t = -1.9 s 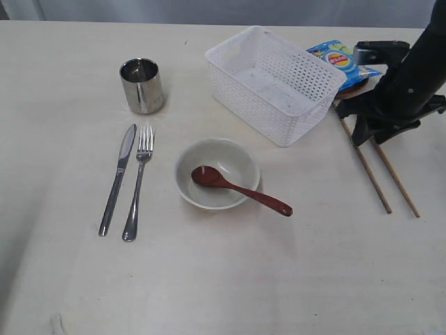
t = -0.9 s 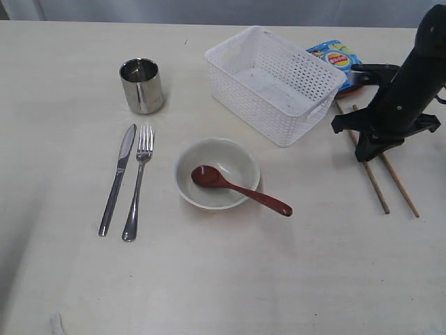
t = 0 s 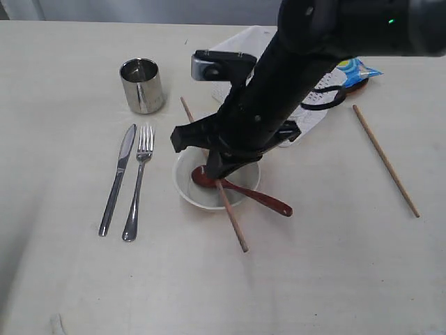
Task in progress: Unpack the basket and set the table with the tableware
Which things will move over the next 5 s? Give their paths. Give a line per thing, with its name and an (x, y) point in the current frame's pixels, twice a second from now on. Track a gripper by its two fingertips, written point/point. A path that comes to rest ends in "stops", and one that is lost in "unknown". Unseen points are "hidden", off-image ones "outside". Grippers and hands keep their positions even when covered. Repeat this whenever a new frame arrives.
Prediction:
wooden chopstick: (386, 161) (386, 161) (386, 161) (386, 161) (386, 161) (386, 161) (386, 161) (386, 161) (387, 163) (387, 155) (359, 119)
robot's right gripper: (213, 168)/(216, 168) (206, 178)/(210, 178) (209, 172)/(221, 171) (230, 129)/(252, 129) (377, 88)/(399, 89) (366, 137)/(386, 135) (374, 140)/(393, 139) (363, 135)/(381, 136) (366, 147)/(374, 147) (384, 150)/(387, 150) (335, 88)/(339, 89)

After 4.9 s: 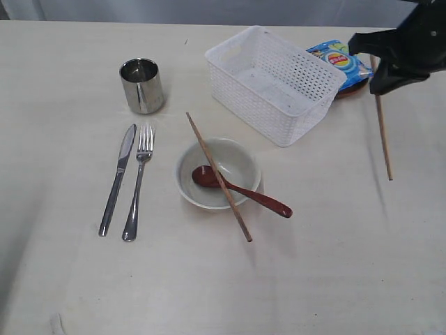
wooden chopstick: (380, 112) (273, 151) (234, 167) (232, 167) stops
robot's right gripper: (371, 89)/(375, 90) (221, 125)/(225, 125) (208, 142)/(212, 141) (219, 145)/(223, 145) (214, 144)/(217, 144) (213, 144)/(217, 143) (206, 144)/(223, 142) (206, 154)/(228, 150) (206, 160)/(234, 147) (206, 176)/(233, 159) (206, 178)/(231, 162)

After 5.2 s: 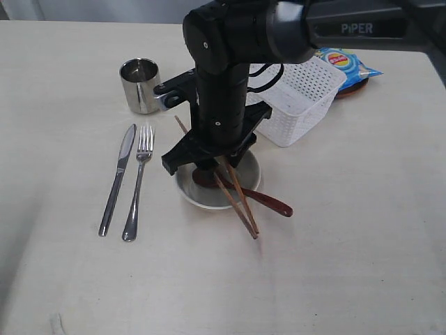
white plastic basket: (275, 85) (275, 85) (275, 85) (276, 85) (277, 84) (278, 84) (381, 39) (426, 57) (403, 75) (361, 69) (319, 70)
blue bag of chips: (334, 67) (334, 67) (334, 67) (334, 67) (334, 67) (334, 67) (334, 67) (334, 67) (308, 65) (265, 64) (222, 68)
brown wooden plate: (331, 76) (331, 76) (331, 76) (331, 76) (331, 76) (331, 76) (331, 76) (331, 76) (310, 75) (273, 76) (229, 80)
robot's right gripper: (205, 178)/(231, 162) (209, 175)/(229, 162) (200, 137)/(229, 119) (267, 77)/(288, 67) (237, 101)/(262, 88) (247, 91)/(249, 90) outside (411, 44)/(413, 44) (369, 65)/(371, 65) (303, 70)/(305, 69) (279, 73)/(280, 73)

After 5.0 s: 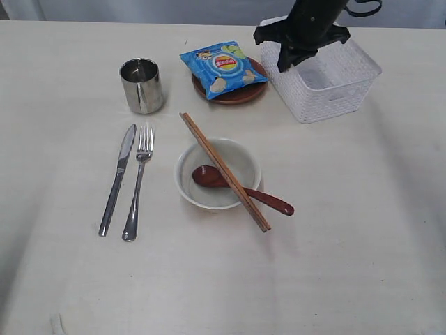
white plastic basket: (319, 70) (325, 72) (331, 74) (326, 76) stops
robot's right gripper: (279, 73)/(280, 73) (293, 65)/(295, 65) (285, 64)/(287, 64) (275, 69)/(277, 69) (276, 70)/(277, 70) (274, 71)/(279, 72) (267, 23)/(294, 29) outside outside outside outside

